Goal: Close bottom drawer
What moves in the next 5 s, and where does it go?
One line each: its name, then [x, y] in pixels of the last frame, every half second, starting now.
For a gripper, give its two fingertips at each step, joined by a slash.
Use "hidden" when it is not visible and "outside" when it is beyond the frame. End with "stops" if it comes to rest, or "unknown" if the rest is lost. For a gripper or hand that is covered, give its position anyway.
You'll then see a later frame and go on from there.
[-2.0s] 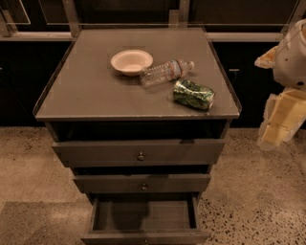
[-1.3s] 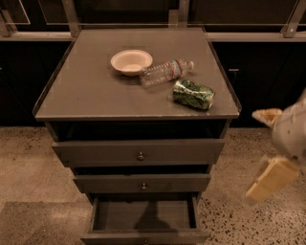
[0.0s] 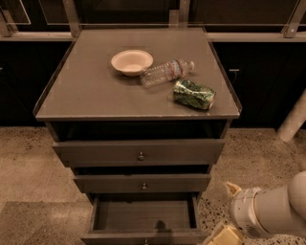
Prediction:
robot gripper: [226, 184]/[203, 243] [219, 201]/[197, 243] [207, 219]/[187, 243] [201, 228]/[186, 243] [197, 235]/[185, 243] [193, 231]/[185, 240] [190, 229]/[184, 236] [189, 231]/[184, 237] [188, 235]/[183, 241] [185, 240]/[181, 243] [183, 236]/[179, 240]

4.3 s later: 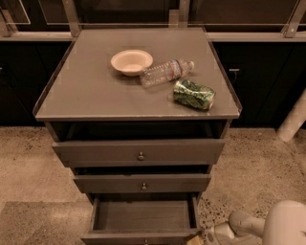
gray wooden drawer with knob: [145, 219] [145, 215] [145, 212] [145, 210] [145, 208] [145, 208] [145, 208] [145, 204] [146, 200] [145, 196] [145, 196]
robot gripper: [186, 241]/[181, 243] [184, 237]/[179, 241] [182, 233]/[177, 237] [180, 228]/[175, 232] [178, 223]/[173, 226] [177, 224]/[172, 228] [175, 226]/[171, 229] [175, 220]/[170, 224] [174, 212]/[169, 215] [172, 206]/[167, 209] [171, 205]/[166, 207]

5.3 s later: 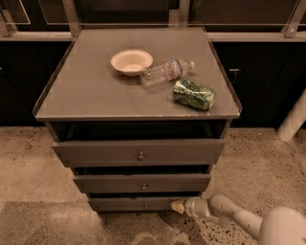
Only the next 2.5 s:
robot gripper: [171, 204]/[166, 206] [181, 205]/[176, 208] [197, 209]/[193, 212] [196, 209]/[191, 212] [195, 209]/[191, 212] [196, 207]/[189, 214]

